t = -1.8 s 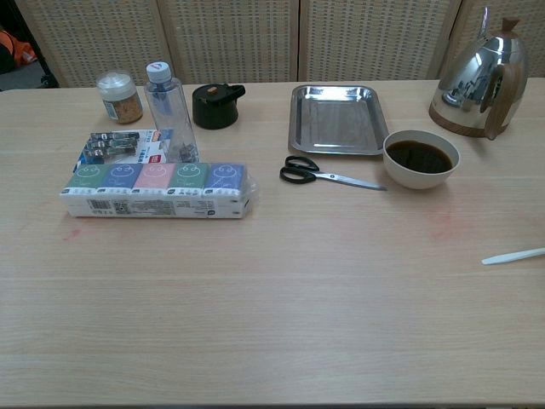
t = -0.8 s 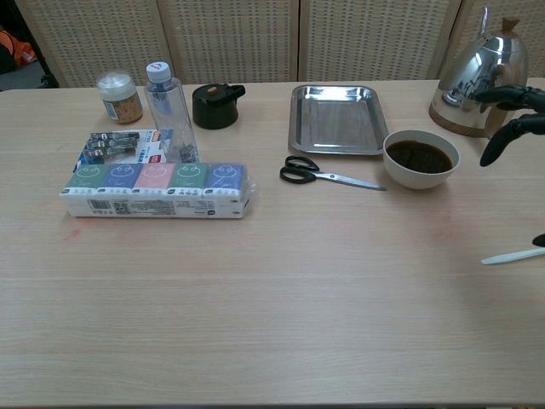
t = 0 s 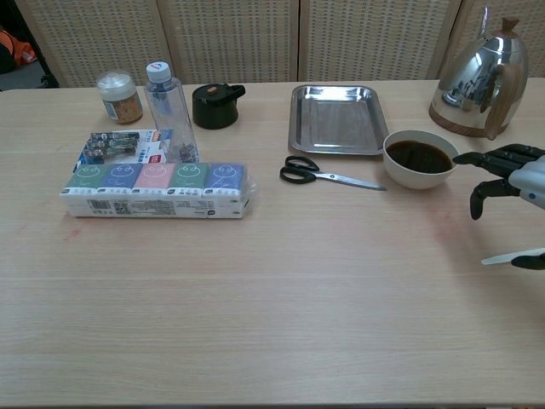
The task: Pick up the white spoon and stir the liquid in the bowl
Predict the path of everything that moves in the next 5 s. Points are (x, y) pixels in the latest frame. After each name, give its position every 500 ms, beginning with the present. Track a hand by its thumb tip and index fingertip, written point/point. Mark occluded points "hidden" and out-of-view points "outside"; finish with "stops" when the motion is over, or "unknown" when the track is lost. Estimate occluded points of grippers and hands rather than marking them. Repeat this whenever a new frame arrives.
white plastic spoon: (536, 252) (536, 252) (536, 252) (536, 252) (536, 252) (536, 252) (536, 252) (530, 245) (525, 233) (521, 176) (471, 137)
five-fingered robot hand: (513, 262)/(475, 217) (520, 263)/(490, 227) (512, 264)/(487, 234) (505, 265)/(485, 241) (502, 262)/(485, 244) (501, 267)/(485, 249) (501, 268)/(488, 252) (505, 265)/(498, 257) (503, 252)/(495, 242) (496, 179)/(490, 168) (453, 126)/(450, 114)

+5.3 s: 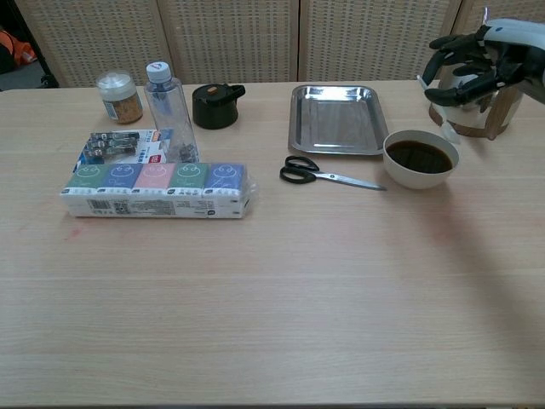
white plastic spoon: (440, 114) (399, 112) (410, 123) (409, 138) (409, 145) (413, 143) (421, 148) (409, 148) (413, 140) (424, 143) (418, 142)
white bowl of dark liquid: (421, 159) (421, 159) (421, 159) (421, 159) (421, 159) (423, 159) (431, 159) stops
five-fingered robot hand: (427, 94)/(426, 82) (384, 86)/(384, 78) (393, 101)/(393, 93) (393, 116)/(393, 108) (393, 127)/(391, 121) (399, 123)/(399, 116) (410, 131)/(409, 123) (394, 133)/(393, 125) (399, 121)/(398, 112) (411, 123)/(410, 115) (404, 123)/(403, 116)

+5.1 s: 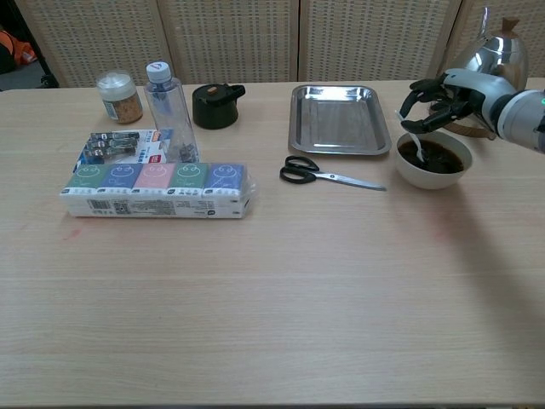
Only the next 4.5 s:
white plastic spoon: (416, 142) (447, 135) (434, 148) (419, 144) (442, 138) (435, 142) (434, 136) (448, 140) (423, 158) (416, 162)
five-fingered robot hand: (403, 124)/(402, 116) (438, 111)/(438, 103) (432, 133)/(431, 125) (413, 126)/(413, 118) (441, 117)/(440, 109) (433, 123)/(432, 115) (430, 115)/(430, 106) (446, 121)/(445, 112) (443, 132)/(434, 88) (507, 113)/(485, 33)

